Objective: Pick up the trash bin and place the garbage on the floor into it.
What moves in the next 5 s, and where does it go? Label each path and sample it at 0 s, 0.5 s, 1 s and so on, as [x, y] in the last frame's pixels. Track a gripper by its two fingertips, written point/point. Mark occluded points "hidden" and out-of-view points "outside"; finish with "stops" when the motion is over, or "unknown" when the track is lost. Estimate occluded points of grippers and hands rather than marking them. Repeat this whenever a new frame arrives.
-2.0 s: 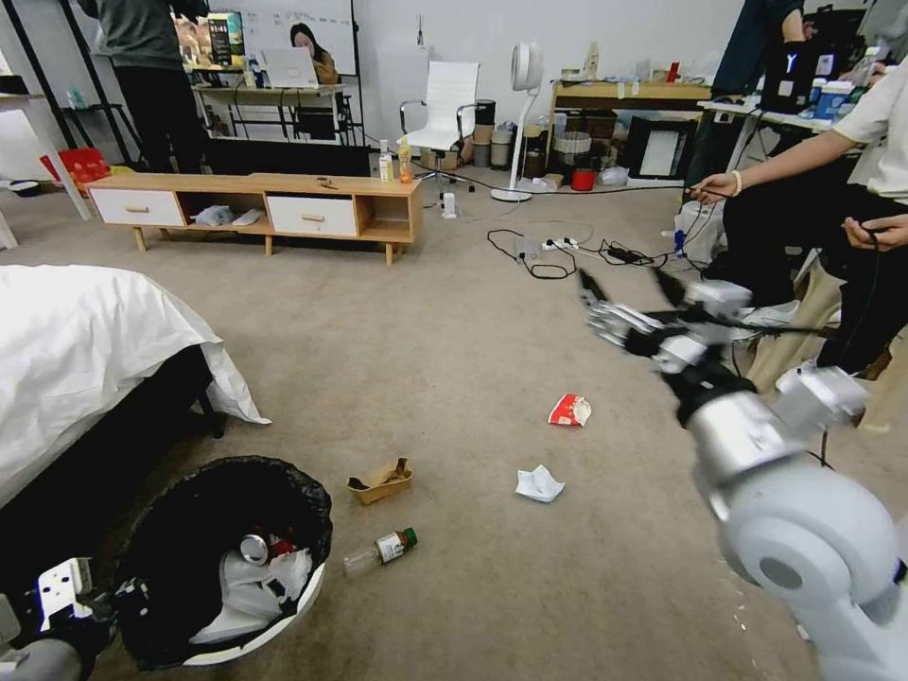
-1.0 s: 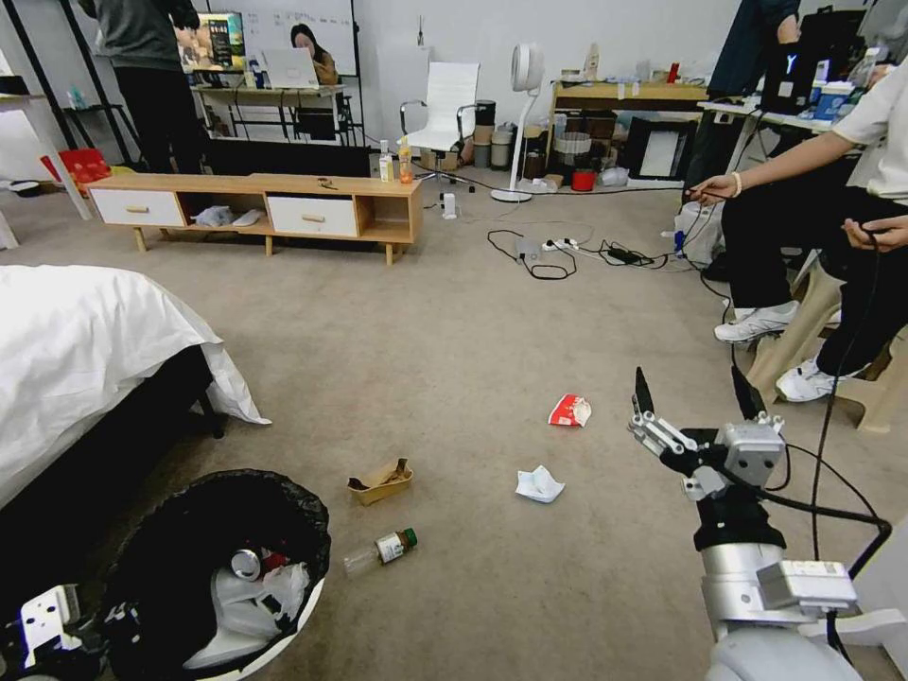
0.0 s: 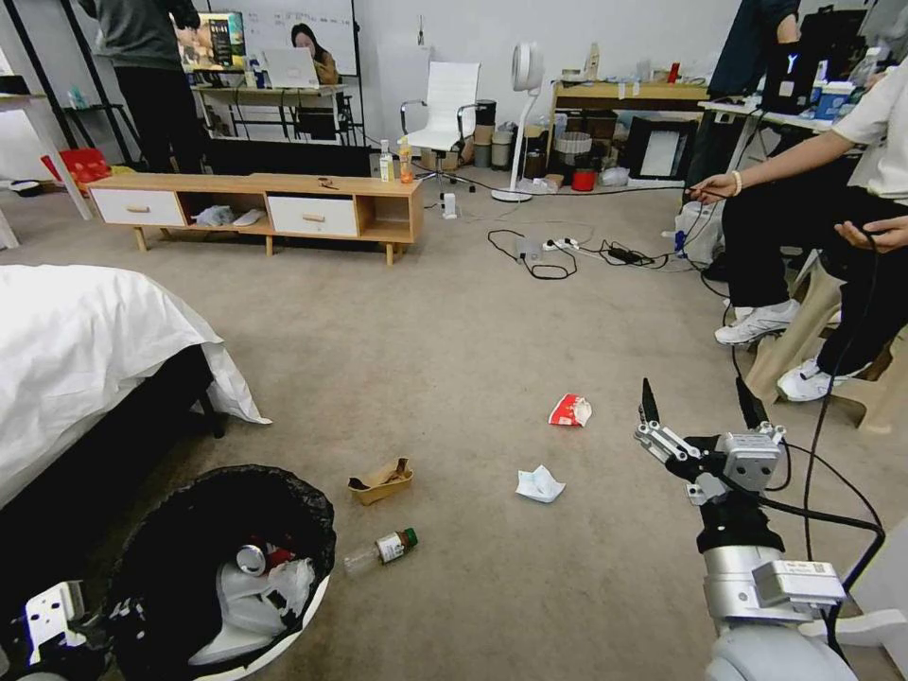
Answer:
clear plastic bottle with green cap: [380, 552] [392, 549] [404, 548] [423, 545] [441, 544] [453, 545] [455, 563] [456, 601] [457, 609] stops
crumpled white tissue: [539, 484] [552, 487] [566, 491] [586, 497] [608, 504] [623, 511] [630, 526] [644, 558] stops
robot's right gripper: [739, 388]/[646, 387] [733, 387]/[642, 387] [727, 384]/[637, 385] [727, 384]/[637, 386] [729, 386]/[639, 388] [729, 386]/[639, 388] [725, 386]/[636, 388] [721, 388]/[633, 390] [708, 384]/[622, 389] [614, 426]/[548, 439] [548, 463]/[493, 485]

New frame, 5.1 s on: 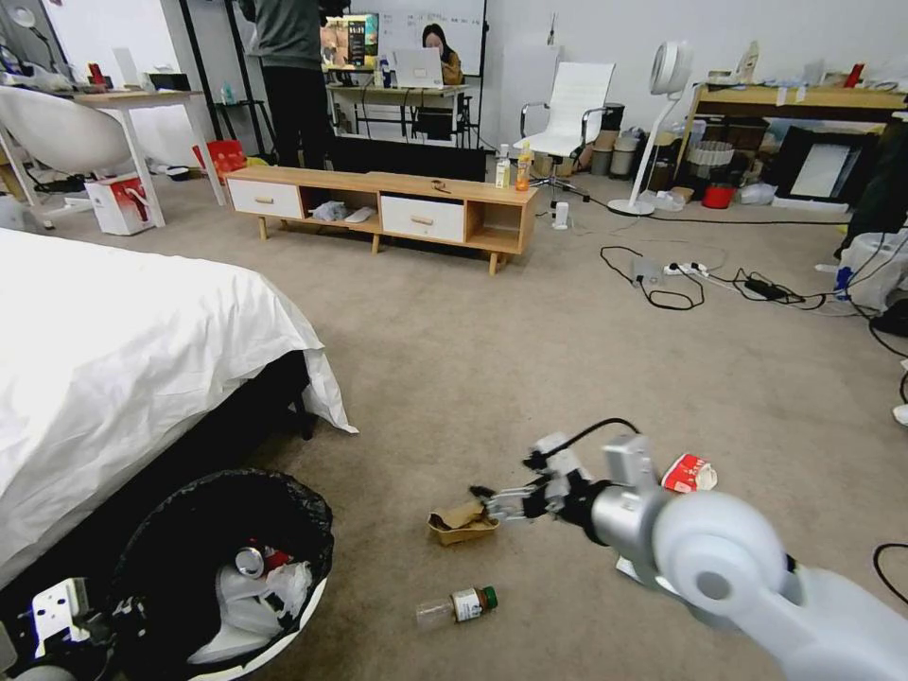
white trash bin with black liner: [221, 576] [218, 577] [218, 582] [219, 582] [217, 584] [219, 586] [220, 588] stops
robot's left gripper: [144, 593]/[146, 592] [142, 595]/[143, 595] [141, 601]/[142, 600] [143, 603]/[145, 602] [142, 601]/[143, 600] [143, 602]/[145, 601] [145, 606]/[147, 605] [142, 610]/[144, 609] stops
robot's right gripper: [528, 467]/[475, 493] [456, 502]/[416, 548] [440, 498]/[425, 560] [441, 522]/[433, 585] [436, 543]/[427, 607] [457, 558]/[448, 620] [465, 563]/[457, 622] [457, 565]/[449, 623] [436, 569]/[426, 625] [444, 577]/[434, 634] [456, 583]/[448, 635]

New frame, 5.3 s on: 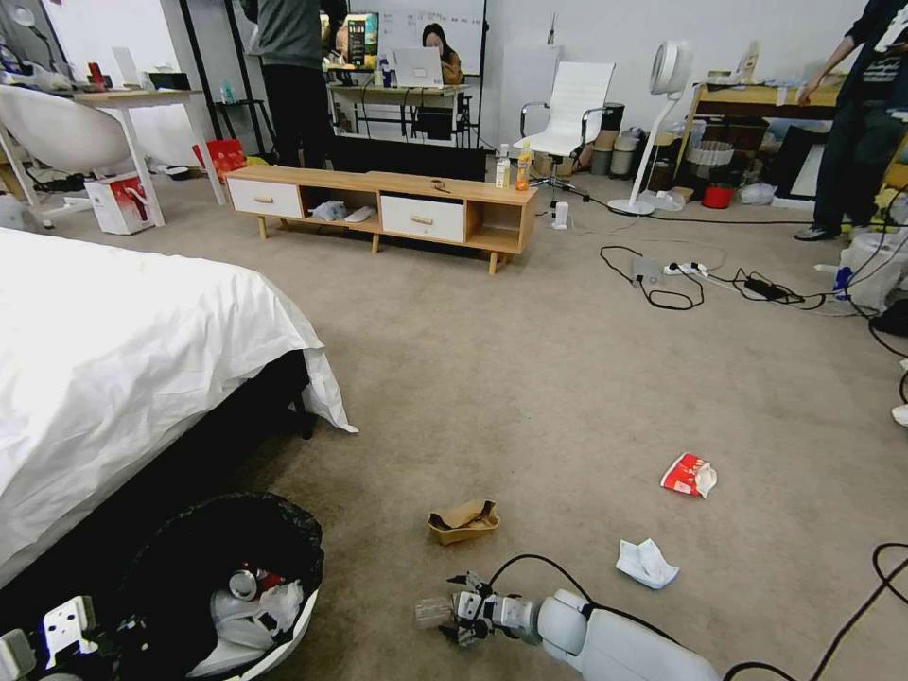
white trash bin with black liner: [218, 594] [221, 594] [223, 593] [230, 567] [242, 540] [253, 530] stops
clear plastic bottle with green cap: [455, 609] [458, 609] [463, 592] [474, 494] [420, 394] [328, 357] [279, 401] [230, 445] [228, 480] [257, 508] [283, 531]
robot's left gripper: [143, 615]/[145, 614] [145, 616]/[146, 616] [145, 613]/[147, 613] [153, 582]/[155, 582] [174, 547]/[175, 546] [182, 539]/[184, 538] stops
robot's right gripper: [454, 583]/[445, 630] [449, 598]/[445, 621] [450, 593]/[446, 609] [471, 481]/[463, 495] [432, 378]/[420, 393] [288, 353]/[271, 371] [203, 415]/[182, 436] [208, 458]/[188, 479] [230, 474]/[212, 493] [243, 482]/[222, 506] [265, 465]/[213, 525]

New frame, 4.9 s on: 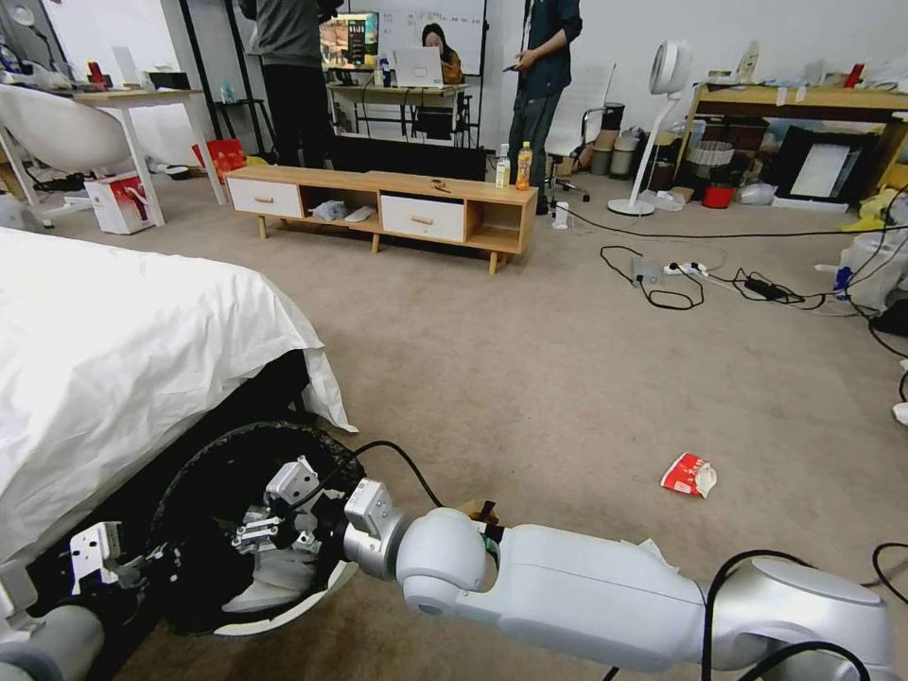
white trash bin with black liner: [255, 529] [255, 532] [245, 541] [241, 550] [230, 569] stops
clear plastic bottle with green cap: [281, 531] [289, 533] [279, 542] [275, 553] [265, 572] [263, 566] [265, 561] [266, 562] stops
crumpled white tissue: [647, 565] hidden [647, 565] [647, 565] [647, 565] [647, 565] [647, 565] [649, 569] [658, 590] [666, 610] [668, 614]
robot's left gripper: [188, 537]/[190, 537] [186, 541]/[187, 541] [177, 547]/[178, 547] [167, 558]/[169, 558] [155, 579]/[156, 578] [150, 588]/[151, 587] [156, 582]/[157, 581] [156, 583]/[157, 583] [155, 585]/[157, 584] stops
robot's right gripper: [258, 470]/[215, 521] [281, 439]/[224, 502] [362, 323]/[303, 367] [526, 268]/[465, 294] [647, 279]/[577, 289] [733, 299]/[650, 304] [779, 370]/[684, 367] [771, 402]/[677, 396] [766, 403]/[674, 397] stops

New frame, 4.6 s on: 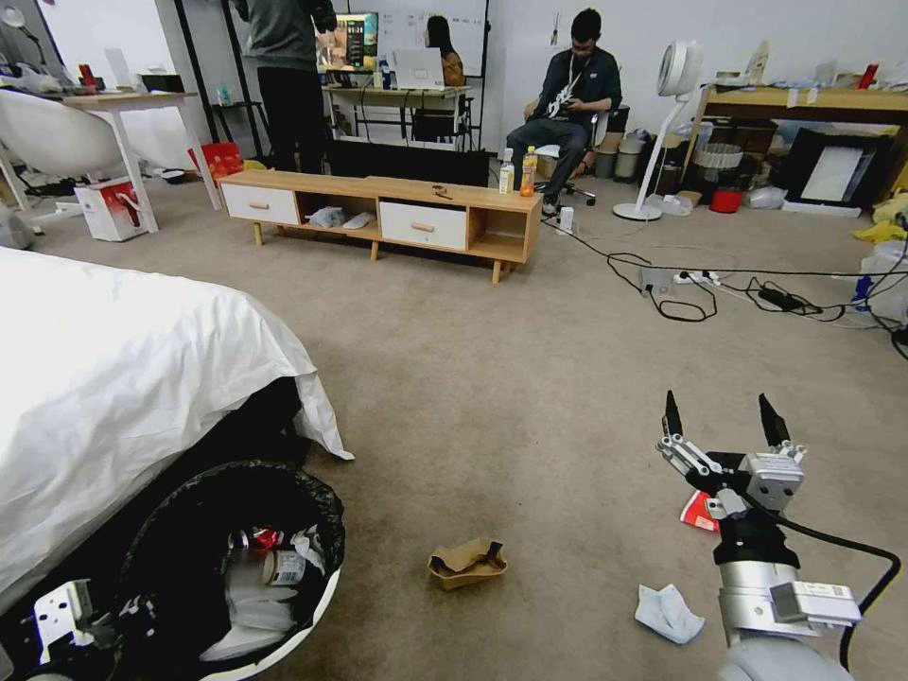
white trash bin with black liner: [231, 570] [231, 572] [230, 574] [228, 575] [227, 576] [224, 580] [223, 583] stops
clear plastic bottle with green cap: [268, 566] [267, 568] [266, 570] [264, 573] [261, 575] [260, 579] [258, 582] [257, 585] stops
robot's left gripper: [155, 589]/[157, 588] [155, 592]/[156, 591] [156, 594]/[157, 593] [153, 594]/[154, 593] [152, 595]/[153, 594] [151, 600]/[152, 599] [149, 604]/[151, 603] [148, 607]/[150, 606] stops
robot's right gripper: [762, 405]/[671, 399] [762, 414]/[673, 411] [726, 505]/[652, 505] [708, 585]/[642, 585] [716, 618]/[652, 613] [720, 619]/[659, 611] [719, 622]/[661, 615] [701, 616]/[647, 610] [698, 626]/[645, 619] [688, 624]/[637, 618] [676, 624]/[640, 620]

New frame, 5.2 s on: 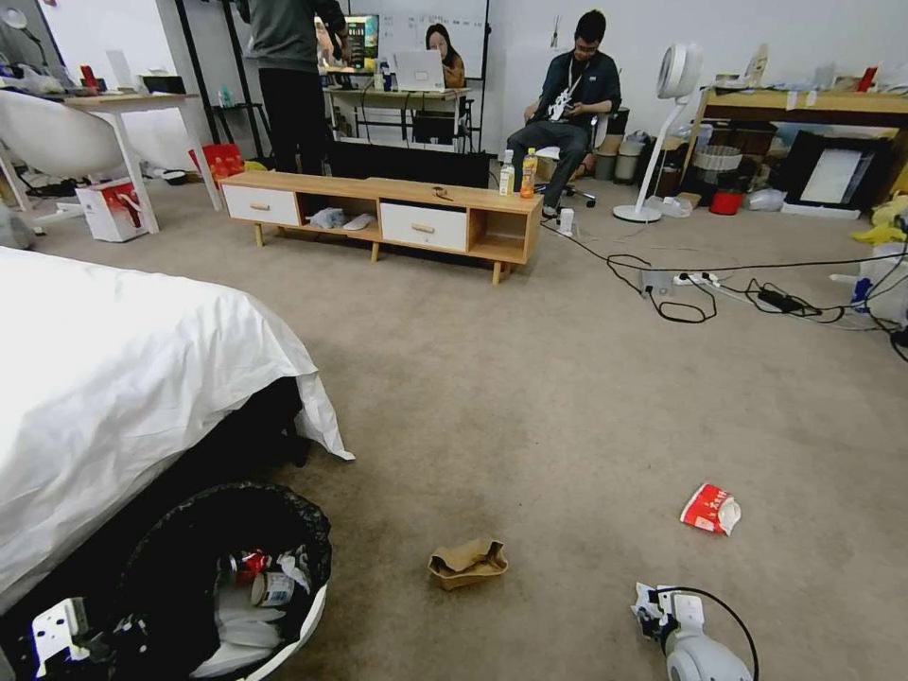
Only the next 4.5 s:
white trash bin with black liner: [221, 589] [223, 586] [226, 585] [233, 576] [246, 562] [255, 547] [252, 544] stops
clear plastic bottle with green cap: [257, 589] [259, 585] [261, 583] [268, 574] [280, 558] [291, 544] stops
crumpled white tissue: [660, 611] [666, 611] [672, 611] [645, 523] [549, 390] [408, 338] [350, 396] [292, 454] [248, 501] [260, 504]
robot's left gripper: [147, 611]/[148, 610] [148, 608]/[149, 607] [150, 607]/[151, 606] [155, 597]/[157, 596] [174, 571]/[175, 570] [182, 555]/[184, 554] [180, 549]/[182, 548] stops
robot's right gripper: [672, 625]/[644, 622] [662, 625]/[660, 625] [672, 626]/[671, 626] [649, 536]/[649, 536] [563, 393]/[563, 393] [382, 345]/[382, 346] [219, 446]/[219, 446] [230, 511]/[230, 511] [259, 518]/[259, 518] [280, 514]/[263, 525]

